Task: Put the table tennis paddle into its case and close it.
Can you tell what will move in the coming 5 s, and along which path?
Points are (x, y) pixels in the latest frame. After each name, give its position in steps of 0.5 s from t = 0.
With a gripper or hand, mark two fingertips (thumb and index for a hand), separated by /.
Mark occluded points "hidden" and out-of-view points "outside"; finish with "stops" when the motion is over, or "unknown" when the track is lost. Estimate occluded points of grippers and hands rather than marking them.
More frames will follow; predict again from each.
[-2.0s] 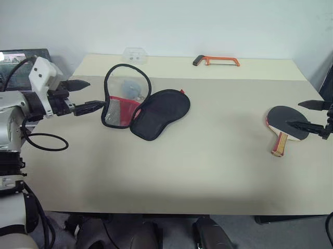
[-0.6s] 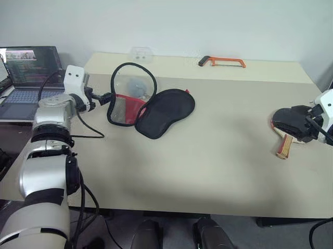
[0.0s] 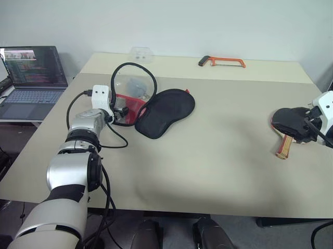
black and red paddle case: (151, 103) (151, 103) (163, 98) (183, 100) (194, 105) (202, 110) (200, 111) (189, 106) (190, 110) (189, 110) (187, 110)
blue plush keychain: (136, 88) (136, 88) (142, 87) (148, 85) (152, 86) (155, 88) (156, 88) (152, 86) stops
left gripper: (129, 109)/(112, 105) (120, 113)/(118, 111) (126, 103)/(125, 102) (165, 118)/(164, 116) (177, 125)/(176, 123) (186, 133)/(185, 131) (181, 132)/(180, 130) (160, 122)/(159, 120) (160, 129)/(159, 127) (161, 130)/(160, 128) (154, 125)/(147, 118)
right gripper: (272, 123)/(290, 109) (272, 123)/(290, 109) (273, 122)/(291, 109) (274, 128)/(291, 114) (274, 127)/(292, 113) (274, 126)/(292, 112) (271, 125)/(289, 112) (266, 123)/(285, 110) (265, 122)/(285, 109) (263, 125)/(285, 112) (269, 126)/(291, 114)

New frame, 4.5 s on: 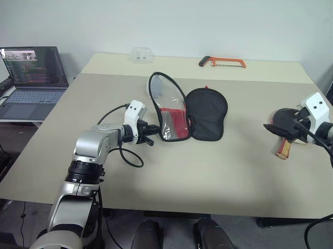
black and red paddle case: (189, 110) (187, 110) (185, 111) (184, 111) (183, 112) (182, 112) (174, 111) stops
table tennis paddle: (290, 129) (290, 129) (290, 129) (289, 129) (287, 129) (280, 120) (253, 90) (230, 92) (206, 95) (190, 98) (193, 102)
blue plush keychain: (155, 86) (154, 86) (154, 86) (153, 86) (153, 87) (152, 87) (142, 86) stops
left gripper: (161, 130)/(160, 128) (154, 125)/(147, 118) (148, 120)/(135, 108) (146, 120)/(132, 105) (151, 123)/(138, 107) (153, 123)/(141, 108) (152, 123)/(139, 106) (151, 123)/(139, 107) (151, 124)/(138, 108) (151, 124)/(137, 109) (150, 126)/(137, 111)
right gripper: (263, 125)/(285, 112) (269, 126)/(291, 114) (275, 128)/(296, 116) (277, 135)/(298, 126) (276, 137)/(294, 134) (270, 131)/(282, 132) (245, 104)/(255, 105) (225, 106)/(235, 107) (205, 108)/(215, 108) (191, 110)/(200, 110) (192, 115)/(201, 115)

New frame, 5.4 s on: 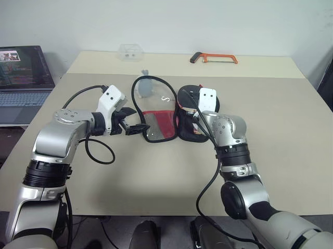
black and red paddle case: (176, 111) (176, 111) (176, 111) (176, 111) (181, 111) (182, 112) (185, 112) (189, 110) (195, 108) (204, 109) (204, 113)
table tennis paddle: (195, 105) (196, 107) (196, 108) (197, 110) (201, 111) stops
blue plush keychain: (144, 85) (144, 85) (144, 85) (144, 85) (150, 85) (151, 85) (155, 86) (156, 86) (156, 86) (155, 86) (153, 86)
left gripper: (150, 126)/(137, 111) (150, 126)/(137, 111) (150, 126)/(137, 111) (150, 126)/(137, 111) (147, 125)/(135, 110) (122, 125)/(107, 111) (131, 129)/(119, 115) (155, 123)/(147, 112) (173, 114)/(169, 109) (188, 106)/(185, 101) (175, 111)/(168, 97)
right gripper: (192, 118)/(201, 118) (192, 120)/(201, 120) (187, 121)/(206, 121) (183, 121)/(209, 122) (227, 127)/(243, 121) (249, 140)/(257, 122) (259, 141)/(265, 120) (259, 139)/(267, 117) (260, 136)/(269, 115) (252, 131)/(261, 116) (232, 123)/(237, 122)

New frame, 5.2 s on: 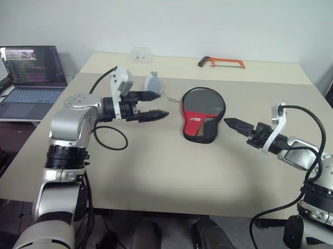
black and red paddle case: (203, 115) (202, 115) (200, 114) (197, 114) (195, 114) (192, 114) (190, 114) (190, 114) (194, 126) (198, 146) (200, 160)
table tennis paddle: (203, 112) (202, 112) (200, 111) (197, 111) (195, 111) (192, 111) (190, 111) (190, 111) (194, 123) (198, 142) (200, 155)
blue plush keychain: (152, 86) (151, 86) (149, 86) (146, 87) (143, 87) (141, 88) (138, 88) (139, 87) (148, 93) (161, 103) (167, 110)
left gripper: (169, 113)/(161, 95) (157, 130)/(148, 109) (156, 130)/(147, 110) (155, 135)/(146, 115) (156, 134)/(147, 115) (157, 134)/(148, 115) (157, 134)/(148, 115) (157, 134)/(148, 115) (158, 135)/(149, 115) (160, 136)/(151, 116) (161, 136)/(152, 117)
right gripper: (224, 119)/(228, 124) (216, 134)/(223, 145) (209, 130)/(216, 143) (205, 127)/(210, 140) (201, 125)/(206, 138) (196, 124)/(203, 136) (192, 123)/(197, 134) (192, 127)/(195, 133) (199, 145)/(200, 148) (208, 170)/(209, 173) (212, 187)/(212, 190)

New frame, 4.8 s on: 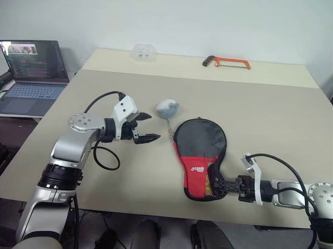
black and red paddle case: (200, 158) (199, 163) (198, 168) (199, 172) stops
table tennis paddle: (200, 153) (199, 157) (198, 162) (199, 165) stops
blue plush keychain: (168, 109) (167, 111) (167, 114) (168, 116) (169, 116) (170, 115) (167, 115) (166, 113) (174, 108) (195, 106) (218, 107)
left gripper: (161, 136)/(152, 117) (161, 136)/(152, 116) (161, 136)/(153, 116) (161, 135)/(153, 116) (160, 127)/(149, 109) (169, 117)/(157, 101) (180, 119)/(167, 105) (175, 121)/(164, 109) (178, 112)/(172, 105) (197, 112)/(194, 104) (217, 113)/(220, 103)
right gripper: (213, 184)/(213, 187) (210, 191)/(211, 194) (207, 198)/(208, 201) (207, 206)/(212, 198) (240, 162)/(252, 146) (186, 142)/(199, 125) (177, 155)/(191, 142) (175, 157)/(189, 144) stops

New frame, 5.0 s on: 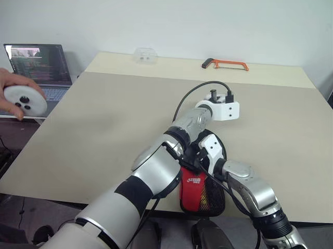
blue plush keychain: (218, 107) (222, 121) (222, 130) (224, 133) (227, 133) (227, 133) (227, 133) (227, 133) (227, 133) (227, 132) (232, 130)
white handheld controller: (25, 101) (8, 134) hidden hidden hidden hidden hidden hidden hidden hidden hidden
left gripper: (217, 113)/(220, 103) (220, 127)/(225, 117) (219, 138)/(228, 125) (215, 138)/(228, 117) (200, 126)/(203, 101) (194, 141)/(187, 119) (203, 161)/(194, 142) (206, 163)/(197, 143) (210, 164)/(200, 144) stops
right gripper: (175, 157)/(189, 144) (175, 159)/(188, 146) (173, 162)/(187, 148) (172, 163)/(185, 148) (177, 165)/(188, 149) (206, 152)/(214, 131) (222, 135)/(233, 118) (219, 134)/(233, 123) (216, 134)/(233, 128) (218, 135)/(229, 129) (225, 132)/(233, 127)
human hand: (21, 119)/(45, 98) (6, 142)/(31, 128) outside outside outside outside outside outside outside outside outside

